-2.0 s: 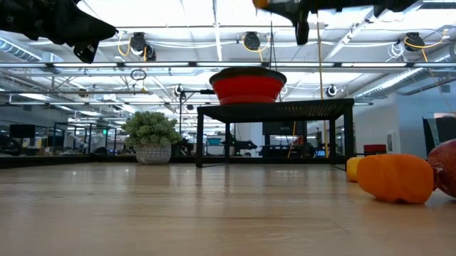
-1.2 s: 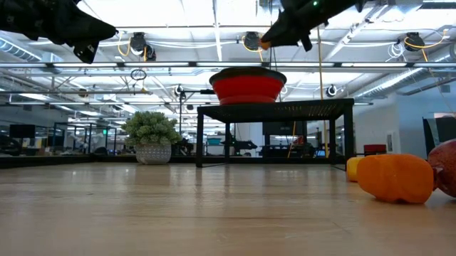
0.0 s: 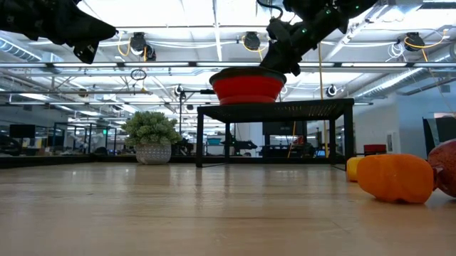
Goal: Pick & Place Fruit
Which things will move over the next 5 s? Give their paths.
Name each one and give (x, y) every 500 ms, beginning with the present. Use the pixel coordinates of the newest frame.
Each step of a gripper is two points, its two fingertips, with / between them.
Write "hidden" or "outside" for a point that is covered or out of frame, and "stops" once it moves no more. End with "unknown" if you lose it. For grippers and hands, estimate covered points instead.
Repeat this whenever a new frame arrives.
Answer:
robot's left gripper: (116, 32)/(115, 31) (116, 32)/(115, 31) (116, 32)/(115, 31) (119, 35)/(118, 33) (120, 37)/(120, 36) (123, 41)/(122, 40) (123, 42)/(122, 41) (122, 46)/(121, 45) stops
robot's right gripper: (259, 78)/(261, 81) (258, 78)/(262, 82) (275, 45)/(277, 51) (300, 19)/(300, 20) (381, 24)/(381, 24) outside outside outside outside outside outside

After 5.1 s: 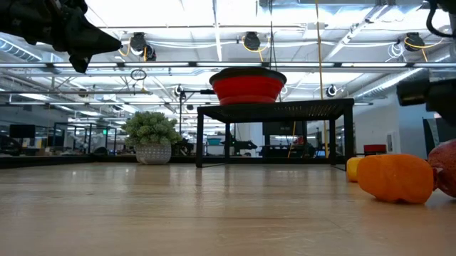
dark red pomegranate: hidden hidden hidden hidden (450, 48) hidden hidden hidden hidden hidden (274, 5)
robot's right gripper: outside outside outside outside outside/(417, 21) outside outside outside outside outside (272, 2)/(279, 9)

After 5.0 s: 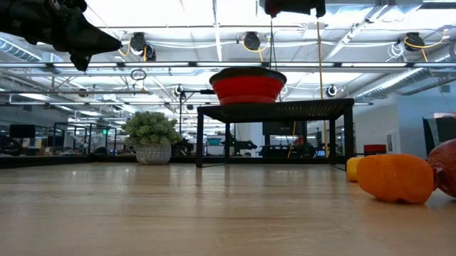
dark red pomegranate: (274, 5) (268, 28) (252, 55) hidden hidden hidden hidden hidden hidden hidden hidden
robot's right gripper: (272, 5)/(279, 12) (266, 28)/(272, 35) (249, 60)/(255, 64) (254, 81)/(261, 84) (257, 83)/(263, 85) (255, 82)/(263, 85) (269, 32)/(272, 38) outside outside outside outside

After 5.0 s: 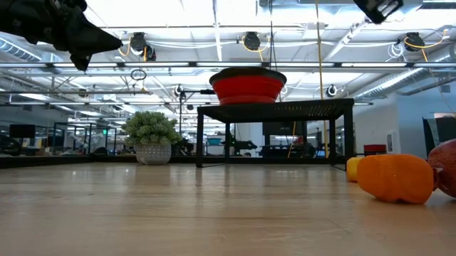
robot's right gripper: outside outside outside outside outside/(438, 97) outside/(428, 99) outside/(414, 99) outside/(415, 114) outside/(417, 133) outside/(410, 144) outside/(413, 174)

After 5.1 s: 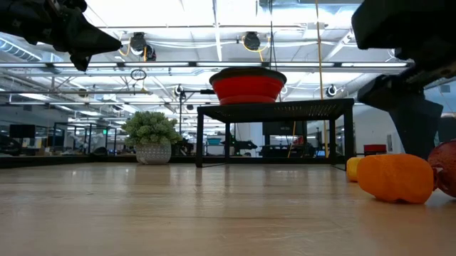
dark red pomegranate: (453, 169) (447, 169) (444, 160) (435, 127) hidden hidden hidden hidden hidden hidden (275, 39)
robot's right gripper: outside/(416, 180) outside/(411, 194) outside/(417, 194) (442, 104)/(398, 122) outside outside outside outside outside outside/(274, 9) (274, 42)/(282, 46)

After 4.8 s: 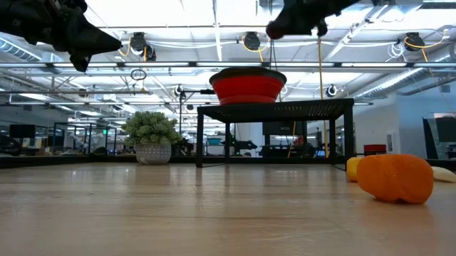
dark red pomegranate: (276, 30) (274, 53) (269, 59) (264, 65) hidden hidden hidden hidden hidden hidden hidden
robot's right gripper: (273, 32)/(281, 36) (271, 55)/(279, 59) (265, 68)/(273, 72) (262, 68)/(271, 73) (264, 81)/(273, 84) (264, 81)/(273, 84) (268, 56)/(276, 61) (291, 5)/(292, 6) outside outside outside

